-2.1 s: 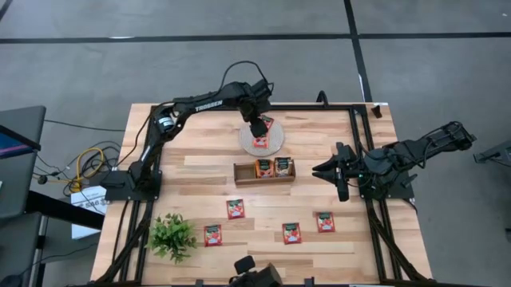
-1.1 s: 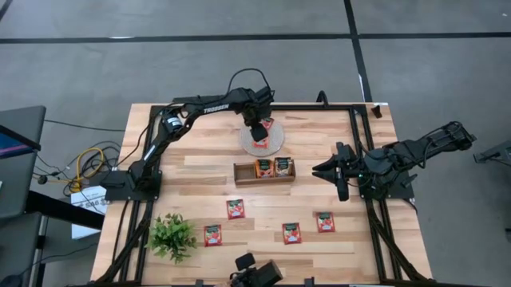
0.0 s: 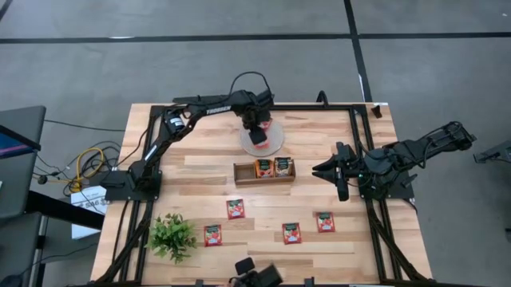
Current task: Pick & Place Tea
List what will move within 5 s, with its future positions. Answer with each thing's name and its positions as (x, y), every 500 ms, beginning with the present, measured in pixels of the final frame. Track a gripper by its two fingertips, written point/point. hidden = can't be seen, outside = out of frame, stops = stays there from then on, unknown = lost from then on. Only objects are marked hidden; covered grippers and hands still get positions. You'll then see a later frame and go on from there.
orange tea bag: (260, 140) (260, 140) (262, 138) (262, 141) (262, 138) (265, 147) (270, 167) stops
robot's left gripper: (254, 132)/(257, 137) (254, 133)/(256, 136) (256, 133)/(256, 133) (255, 136)/(255, 136) (257, 130)/(257, 130) (260, 143)/(260, 143) (264, 156)/(264, 156) (264, 159)/(264, 159) (264, 162)/(264, 162) stops

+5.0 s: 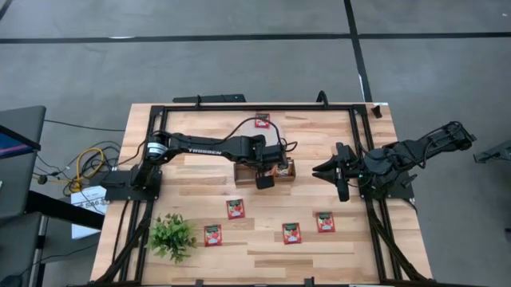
robot's left gripper: (267, 163)/(267, 163) (270, 162)/(270, 162) (270, 162)/(270, 162) (270, 161)/(270, 161) (263, 159)/(263, 159) (266, 163)/(266, 163) (268, 159)/(268, 159) (265, 162)/(265, 162) (255, 143)/(255, 143) (242, 114)/(242, 114) (230, 117)/(230, 117)
robot's right gripper: (312, 175)/(312, 171) (312, 176)/(312, 172) (312, 176)/(312, 172) (312, 176)/(312, 172) (312, 176)/(312, 172) (312, 176)/(312, 172) (312, 176)/(312, 172) (312, 176)/(312, 172) (311, 174)/(311, 170) (297, 146)/(298, 143) (280, 116)/(282, 113)

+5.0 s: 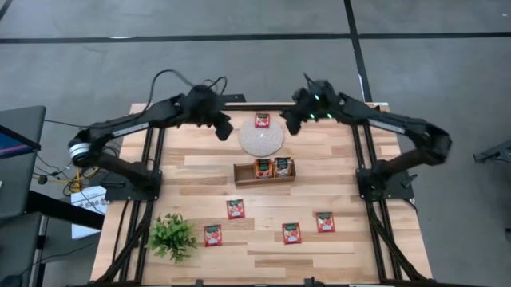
robot's left gripper: (230, 117)/(230, 117) (215, 128)/(215, 128) (208, 134)/(208, 134) stops
robot's right gripper: (280, 116)/(282, 113) (267, 111)/(271, 107) (261, 114)/(267, 112) (262, 113)/(269, 112) (259, 111)/(266, 112) (253, 113)/(259, 114) (256, 115)/(261, 116) (257, 114)/(259, 115) (257, 104)/(257, 104) (262, 112)/(262, 112) (266, 117)/(266, 117)

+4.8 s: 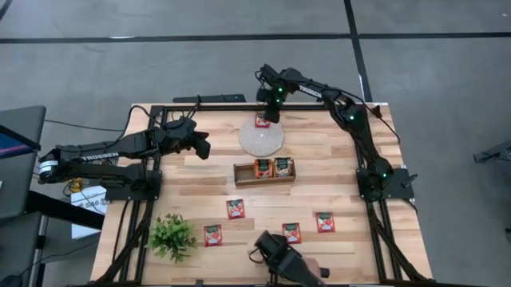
red tea bag: (263, 120) (263, 120) (271, 121) (279, 121) (282, 121) (282, 121) (282, 121) (283, 122) (284, 122) (286, 123) (292, 123)
robot's right gripper: (266, 115)/(266, 115) (266, 121)/(266, 121) (272, 122)/(272, 122) (286, 123)/(286, 123) (287, 113)/(287, 113) (284, 115)/(288, 111) (286, 118)/(291, 114) (286, 120)/(291, 115) (288, 122)/(292, 118) (294, 122)/(298, 117) (299, 118)/(303, 113)

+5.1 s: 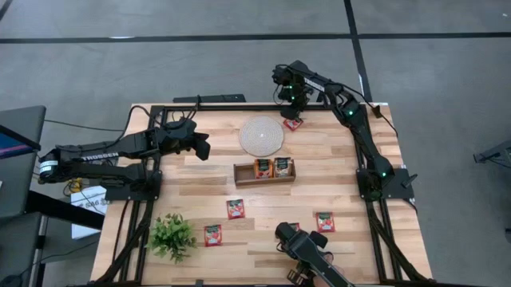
red tea bag: (293, 123) (294, 122) (295, 120) (296, 120) (291, 114) (270, 117) (243, 139) (244, 159) (249, 162) stops
robot's left gripper: (209, 135)/(209, 135) (209, 135)/(209, 135) (209, 135)/(209, 135) (209, 135)/(209, 135) (211, 136)/(211, 136) (226, 138)/(226, 138) (238, 139)/(238, 139) (240, 152)/(240, 152) (243, 150)/(244, 153) (247, 153)/(248, 157) (251, 151)/(253, 156)
robot's right gripper: (297, 118)/(301, 113) (297, 121)/(301, 116) (297, 122)/(300, 119) (298, 120)/(299, 119) (297, 109)/(297, 109) (277, 111)/(277, 111) (261, 145)/(261, 145) (253, 153)/(253, 153) stops

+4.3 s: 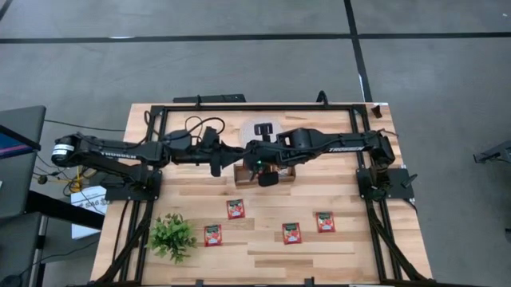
robot's left gripper: (243, 151)/(244, 155) (251, 153)/(253, 158) (250, 151)/(252, 153) (251, 154)/(251, 154) (249, 157)/(249, 157) (242, 163)/(242, 163) stops
robot's right gripper: (253, 153)/(253, 153) (255, 153)/(255, 153) (257, 153)/(257, 153) (256, 156)/(256, 156) (270, 156)/(269, 150) (278, 154)/(277, 149) (287, 143)/(288, 139) (304, 150)/(304, 146) (315, 151)/(316, 148) (312, 153)/(313, 149) (309, 152)/(310, 149)

